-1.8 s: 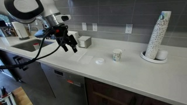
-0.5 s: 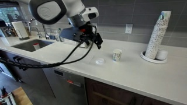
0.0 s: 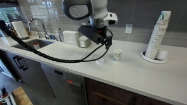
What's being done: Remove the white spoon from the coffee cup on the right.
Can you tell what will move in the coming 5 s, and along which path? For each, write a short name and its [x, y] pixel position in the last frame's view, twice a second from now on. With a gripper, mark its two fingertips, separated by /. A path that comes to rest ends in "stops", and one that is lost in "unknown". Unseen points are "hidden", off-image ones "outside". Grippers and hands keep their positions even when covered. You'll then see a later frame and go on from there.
white plastic spoon: [118, 53] [118, 53] [118, 53] [118, 53] [118, 53] hidden hidden hidden hidden [117, 49] [117, 45]
gripper: [107, 49]/[98, 43] [118, 53]/[110, 46] [119, 52]/[111, 45] [119, 50]/[112, 43] [121, 52]/[115, 45] [122, 54]/[116, 47] [122, 55]/[118, 50] [121, 53]/[121, 52] [120, 52]/[120, 51] [121, 48]/[121, 48] [121, 44]/[121, 43]

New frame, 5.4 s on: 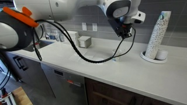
white plastic spoon: [117, 41] [111, 36] [102, 34] [97, 33] [91, 36] [86, 42] [80, 48] [81, 51] [82, 53] [82, 55] [82, 55]
gripper: [124, 39]/[123, 39] [114, 34]/[114, 34] [103, 32]/[103, 31] [102, 31]/[102, 31] [91, 34]/[91, 33] [83, 43]/[83, 43] [84, 47]/[84, 46] [84, 49]/[84, 49] [84, 50]/[84, 50] [84, 52]/[83, 50] [85, 55]/[82, 50]

